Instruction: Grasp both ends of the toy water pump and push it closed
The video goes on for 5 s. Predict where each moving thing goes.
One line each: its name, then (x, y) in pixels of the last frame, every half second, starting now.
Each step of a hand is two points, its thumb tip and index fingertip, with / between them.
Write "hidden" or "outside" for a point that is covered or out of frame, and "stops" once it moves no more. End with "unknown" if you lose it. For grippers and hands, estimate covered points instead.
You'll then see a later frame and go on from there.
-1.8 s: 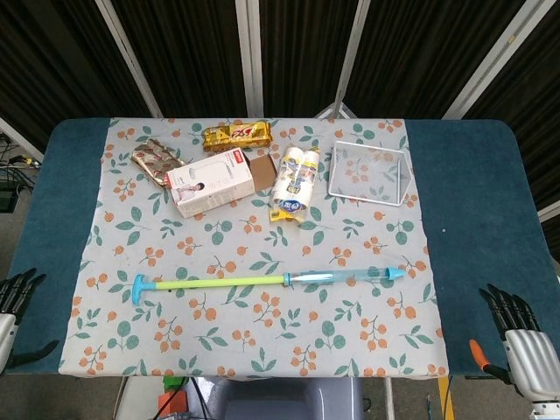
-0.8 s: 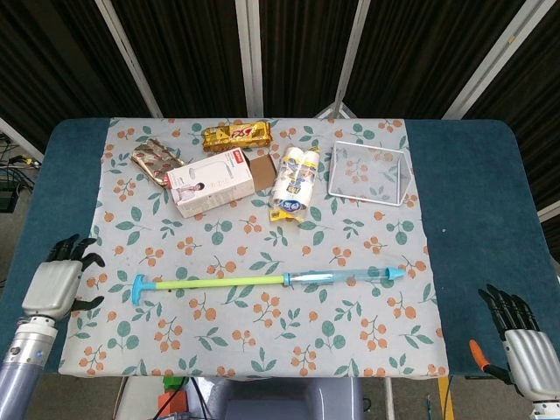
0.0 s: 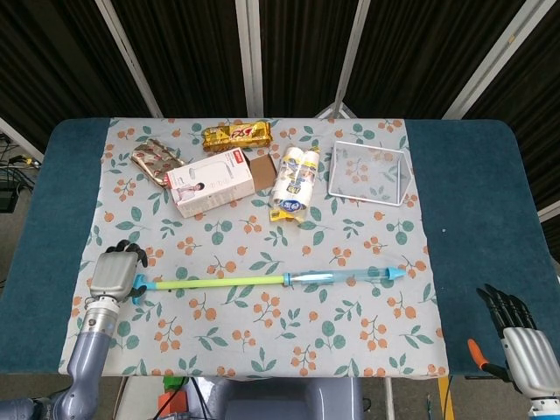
left robot hand: (145, 287)/(145, 266) (155, 292)/(156, 276) (155, 292)/(156, 279) (156, 292)/(155, 281) (156, 292)/(156, 282) (157, 290)/(157, 281) (156, 285)/(156, 276) (154, 283)/(154, 274) (152, 281)/(152, 272) stops
right robot hand: (469, 339)/(477, 289) (469, 339)/(477, 289) (470, 339)/(478, 289) (470, 339)/(479, 289) (468, 340)/(476, 289) (450, 331)/(455, 280) (416, 306)/(416, 257) (399, 296)/(394, 245) (400, 301)/(393, 250) (399, 300)/(391, 261) (397, 300)/(391, 270)

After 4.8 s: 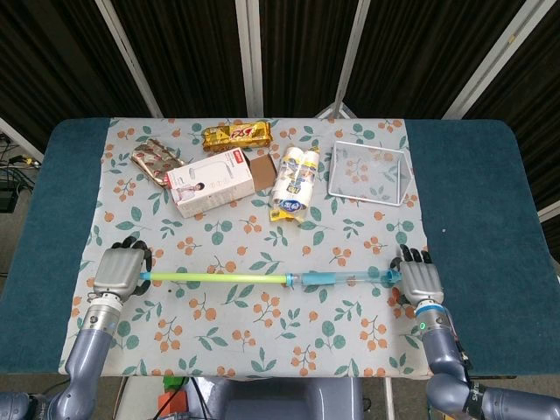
green and blue toy water pump: (267, 278) (266, 282) (265, 279) (266, 277) (267, 275) (263, 278) (267, 281) (273, 282) (275, 283) (277, 285) (275, 290)
left robot hand: (149, 280)/(149, 271) (148, 283)/(148, 274) (149, 279)/(149, 270) (159, 280)/(160, 271) (170, 277)/(171, 269) (181, 278)/(182, 269) (196, 282)/(197, 274) (208, 284)/(208, 275) (213, 285)/(214, 277) (216, 289)/(219, 273) (209, 293)/(218, 248)
right robot hand: (398, 300)/(391, 267) (396, 300)/(391, 274) (397, 299)/(392, 273) (390, 297)/(385, 271) (380, 297)/(373, 270) (357, 293)/(354, 275) (351, 293)/(348, 277) (351, 293)/(349, 277) (351, 294)/(348, 279) (352, 294)/(348, 273) (358, 293)/(352, 248)

